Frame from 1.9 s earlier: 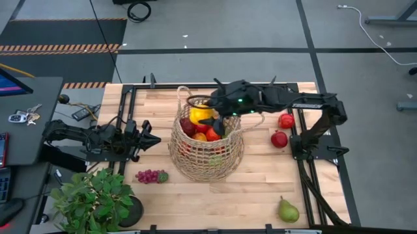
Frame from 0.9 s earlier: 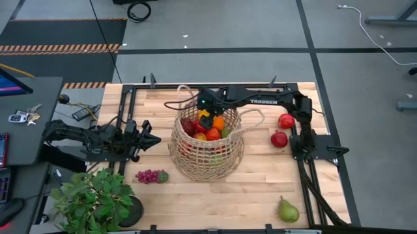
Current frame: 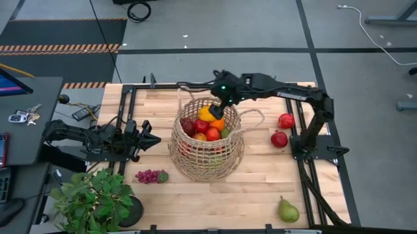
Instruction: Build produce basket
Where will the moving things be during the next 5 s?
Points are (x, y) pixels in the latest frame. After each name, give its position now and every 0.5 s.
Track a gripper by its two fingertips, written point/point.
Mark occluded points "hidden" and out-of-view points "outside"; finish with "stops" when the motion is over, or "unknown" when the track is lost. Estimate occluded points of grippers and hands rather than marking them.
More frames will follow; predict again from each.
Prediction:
dark red pomegranate: (280, 139) (280, 139) (280, 139) (280, 139) hidden (279, 137) (278, 139) (276, 155) (278, 175) (281, 191) (277, 193)
robot's right gripper: (208, 110)/(217, 98) (232, 103)/(243, 90) (255, 107)/(268, 97) (267, 127)/(280, 118) (264, 143)/(276, 132) (268, 136)/(283, 130) (269, 141)/(281, 134) (265, 145)/(276, 136) (251, 153)/(259, 143) (261, 182)/(263, 169) (262, 212)/(260, 197)

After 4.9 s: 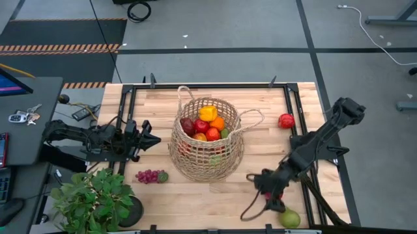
dark red pomegranate: (275, 193) (284, 194) (286, 192) hidden (283, 192) stops
robot's right gripper: (264, 210)/(262, 194) (258, 218)/(257, 201) (262, 210)/(265, 191) (278, 227)/(287, 208) outside/(297, 215) outside/(290, 213) (293, 230)/(290, 211) (287, 224)/(285, 211) (269, 213)/(268, 200) (256, 201)/(256, 189) (255, 197)/(256, 185)

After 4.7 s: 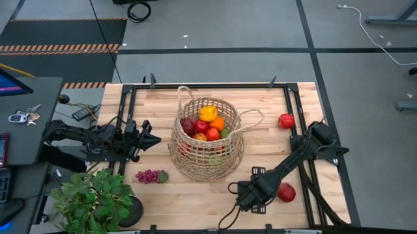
green pear: hidden hidden (252, 186) (228, 179) (207, 147) (209, 108) (212, 94) (213, 100) (214, 105) (210, 115) (203, 129)
robot's right gripper: (256, 199)/(256, 186) (254, 197)/(256, 184) (254, 190)/(257, 179) (230, 186)/(232, 178) (212, 151)/(205, 147) (225, 105)/(215, 97) (222, 101)/(214, 92) (202, 111)/(204, 101) (209, 104)/(216, 100) (207, 125)/(214, 122) (202, 137)/(207, 129)

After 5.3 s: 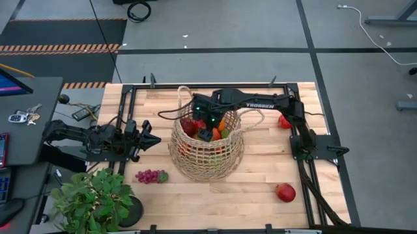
green pear: (202, 133) (206, 141) stops
red apple: (286, 121) (286, 121) (286, 121) (286, 121) (286, 121) (286, 121) (286, 121) (283, 121) (279, 120) (276, 118) (269, 115)
robot's right gripper: (202, 139)/(207, 129) (204, 130)/(211, 120) (229, 105)/(239, 94) (254, 99)/(265, 90) (271, 101)/(285, 97) (277, 115)/(293, 110) (277, 119)/(294, 118) (277, 118)/(293, 121) (273, 119)/(287, 121) (271, 119)/(284, 120) (265, 115)/(277, 116)

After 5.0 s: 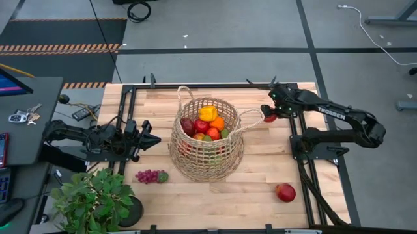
red apple: (269, 115) (259, 90) (250, 67) (240, 60) (219, 61) (201, 76) (196, 94) (196, 96) (198, 99) (201, 107) (200, 120)
robot's right gripper: (265, 115)/(277, 116) (247, 92)/(254, 93) (250, 67)/(249, 69) (247, 61)/(241, 61) (218, 65)/(216, 62) (202, 74)/(201, 67) (198, 102)/(197, 84) (200, 102)/(196, 88) (196, 105)/(203, 91) (196, 110)/(205, 114) (194, 120)/(205, 122)

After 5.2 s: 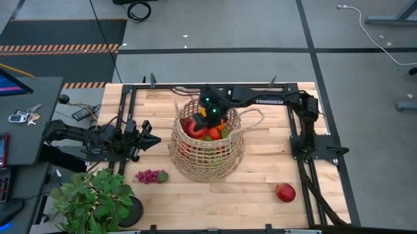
dark red pomegranate: (285, 192) (285, 192) (285, 192) (285, 192) (285, 192) (286, 192) (287, 193) (279, 197) (271, 200) (242, 188) (227, 162)
robot's right gripper: (194, 130)/(204, 129) (195, 129)/(205, 126) (205, 123)/(212, 115) (242, 170)/(241, 152) (269, 190)/(273, 174) (285, 197)/(292, 181) (287, 200)/(291, 184) (285, 201)/(288, 185) (274, 210)/(277, 195) (240, 200)/(238, 193) (234, 166)/(222, 165)

